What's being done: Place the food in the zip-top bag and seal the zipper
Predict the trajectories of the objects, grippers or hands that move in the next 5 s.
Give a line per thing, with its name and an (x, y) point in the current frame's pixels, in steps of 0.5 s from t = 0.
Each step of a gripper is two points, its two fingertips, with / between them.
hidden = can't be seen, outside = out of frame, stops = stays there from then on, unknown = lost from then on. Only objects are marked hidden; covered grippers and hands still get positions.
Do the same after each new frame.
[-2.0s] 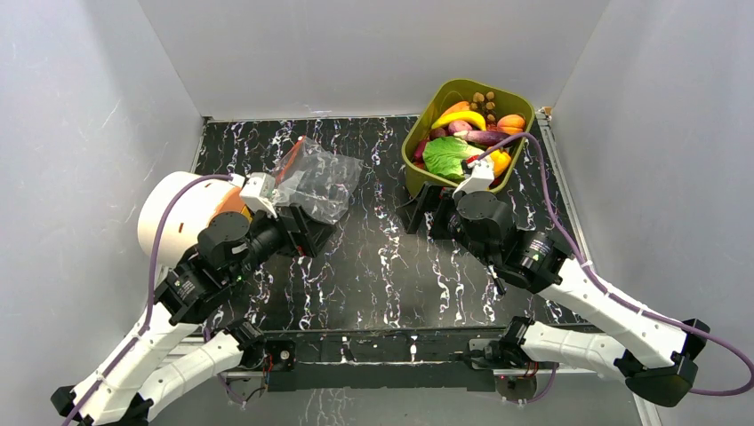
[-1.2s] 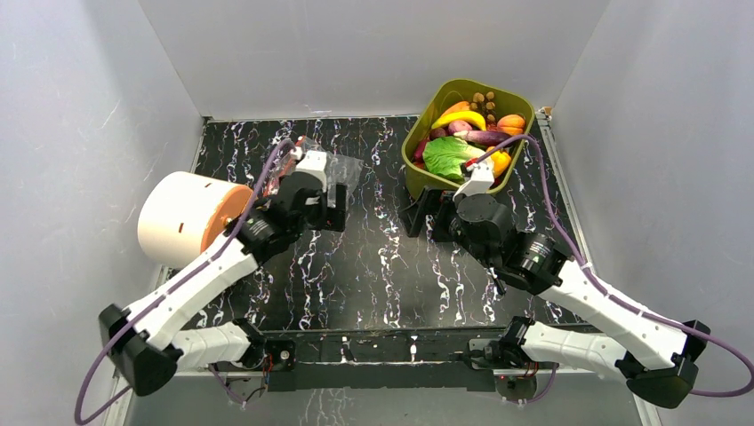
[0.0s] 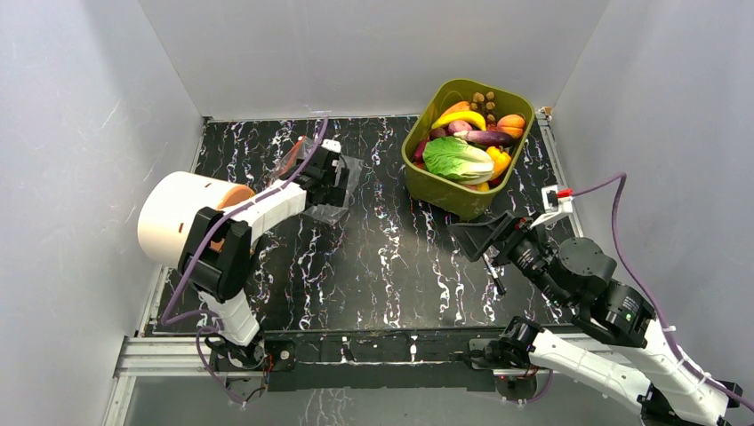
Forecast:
clear zip-top bag with red zipper: (316, 179) (319, 186) (354, 205) (363, 211) (369, 215) (374, 210) (388, 218) (403, 230) (398, 230) stops
robot's left gripper: (306, 193)/(333, 198) (321, 212)/(330, 214) (349, 222)/(349, 222) (368, 230)/(368, 230) (372, 229)/(372, 229) (373, 228)/(373, 228) (367, 230)/(371, 229) (343, 228)/(354, 245) (346, 250)/(354, 270) (346, 246)/(353, 262) (352, 258)/(352, 260)
robot's right gripper: (448, 227)/(472, 226) (436, 240)/(460, 238) (433, 245)/(457, 244) (419, 249)/(443, 253) (393, 247)/(407, 252) (380, 249)/(388, 251) (387, 244)/(387, 244) (402, 230)/(402, 230) (413, 216)/(413, 216) (406, 217)/(406, 217) (401, 218)/(401, 218)

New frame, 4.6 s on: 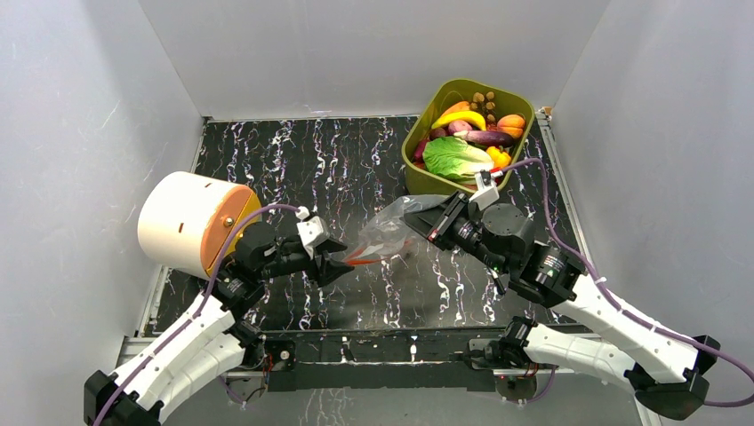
clear zip-top bag with red zipper: (392, 229) (397, 227) (401, 225) (380, 216) (353, 208) (343, 220) (337, 232) (342, 225) (343, 217) (337, 221) (353, 247)
robot's left gripper: (347, 249)/(354, 265) (354, 261)/(354, 261) (356, 249)/(356, 249) (354, 239)/(354, 239) (329, 238)/(329, 238) (334, 232)/(334, 232) (340, 228)/(340, 228) (345, 226)/(345, 226) (349, 230)/(349, 230) stops
robot's right gripper: (402, 218)/(402, 218) (403, 217)/(403, 218) (437, 214)/(454, 212) (402, 227)/(421, 217) (401, 216)/(424, 201) (377, 239)/(392, 222) (375, 270)/(382, 258) (371, 268)/(378, 257) (381, 258)/(388, 251) (386, 248)/(392, 243) (384, 253)/(389, 248)

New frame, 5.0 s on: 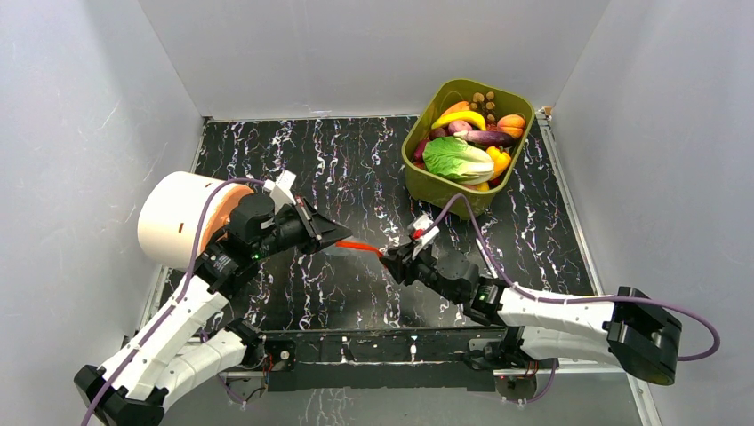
clear zip-top bag with red zipper: (353, 247) (350, 239) (347, 231) (344, 230) (341, 229) (343, 228) (345, 226) (345, 227) (346, 227) (349, 225) (341, 221)
robot's left gripper: (350, 232)/(350, 232) (345, 240)/(345, 240) (345, 239)/(345, 239) (345, 239)/(345, 239) (343, 241)/(343, 241) (336, 240)/(336, 240) (337, 242)/(337, 242) (335, 243)/(335, 243) (336, 244)/(336, 244) (322, 233)/(345, 225) (303, 220)/(323, 221)
robot's right gripper: (381, 257)/(386, 252) (392, 266)/(397, 260) (388, 275)/(393, 268) (381, 277)/(386, 269) (374, 267)/(379, 260) (382, 271)/(389, 262) (382, 271)/(388, 263) (381, 268)/(387, 260) (379, 261)/(383, 256) (375, 253)/(375, 253) (368, 249)/(368, 249)

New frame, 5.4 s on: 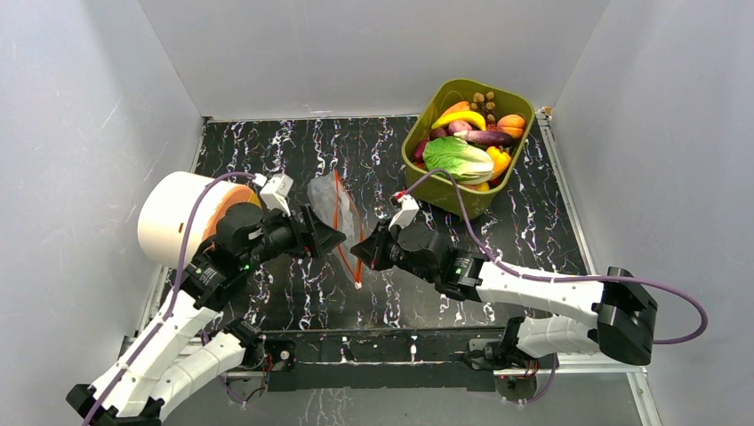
clear zip-top bag with red zipper: (338, 220) (338, 220) (342, 220) (349, 231) (352, 237) (350, 236) (346, 235) (341, 232) (346, 247) (346, 258) (344, 260)
robot's left gripper: (324, 233)/(343, 235) (334, 228)/(336, 228) (331, 228)/(331, 228) (341, 233)/(341, 233) (317, 223)/(317, 223) (328, 217)/(346, 220) (322, 215)/(322, 215) (324, 218)/(324, 218) (330, 235)/(330, 235) (333, 246)/(333, 246) (332, 251)/(332, 251)
robot's right gripper: (352, 251)/(352, 251) (349, 248)/(349, 248) (360, 244)/(363, 244) (346, 224)/(355, 224) (374, 221)/(374, 221) (352, 221)/(352, 221) (360, 219)/(360, 219) (379, 240)/(382, 240) (361, 225)/(394, 215) (379, 191)/(410, 171) (432, 154)/(460, 133)

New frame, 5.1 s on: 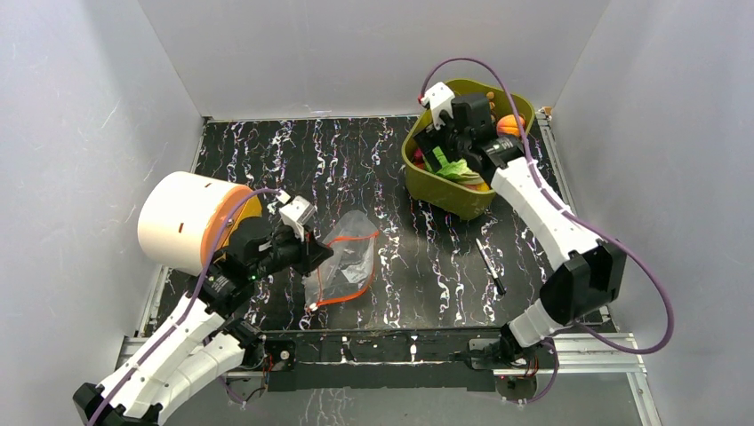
clear zip-top bag with red zipper: (344, 260) (344, 260) (342, 260) (340, 257) (338, 255) (343, 247) (355, 234) (356, 233) (356, 233) (353, 237) (349, 249)
green and white leafy lettuce: (457, 160) (457, 160) (458, 157) (460, 153) (462, 149) (454, 148) (439, 148) (397, 163) (348, 180) (341, 188) (351, 193)
robot's left gripper: (332, 251)/(332, 251) (332, 252)/(332, 252) (332, 253)/(332, 253) (333, 253)/(333, 253) (333, 253)/(333, 253) (329, 243)/(329, 243) (333, 228)/(333, 228) (337, 219)/(337, 219) stops
robot's right gripper: (430, 155)/(458, 133) (446, 165)/(470, 142) (445, 168)/(465, 147) (453, 165)/(459, 158) (458, 157)/(464, 151) (464, 140)/(472, 136) (460, 141)/(468, 138) (439, 152)/(444, 151) (383, 169)/(386, 166) (353, 189)/(357, 186) (358, 191)/(362, 188)

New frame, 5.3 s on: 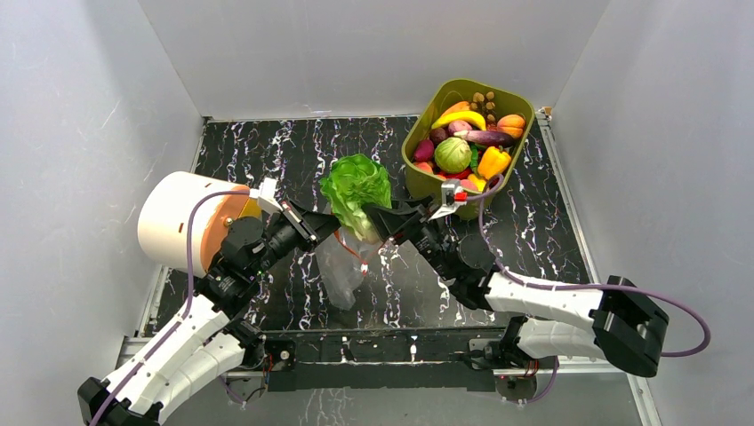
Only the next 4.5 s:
clear zip-top bag with red zipper: (346, 257) (338, 259) (349, 251) (351, 254) (337, 270) (319, 249) (318, 267) (316, 273) (315, 278) (313, 279)
green and white leafy lettuce: (357, 195) (363, 207) (370, 204) (377, 209) (380, 228) (385, 255) (378, 251) (372, 248) (367, 253) (364, 253)
robot's left gripper: (344, 218)/(344, 218) (343, 219)/(343, 219) (346, 219)/(346, 219) (350, 221)/(350, 221) (350, 229)/(350, 229) (358, 237)/(358, 237) (351, 248)/(351, 248) (345, 247)/(345, 247) stops
robot's right gripper: (365, 205)/(372, 200) (365, 229)/(377, 217) (377, 213)/(381, 210) (380, 225)/(389, 220) (378, 235)/(398, 222) (365, 254)/(392, 243) (378, 258)/(405, 236) (368, 259)/(385, 232) (361, 262)/(378, 234) (360, 262)/(375, 233)

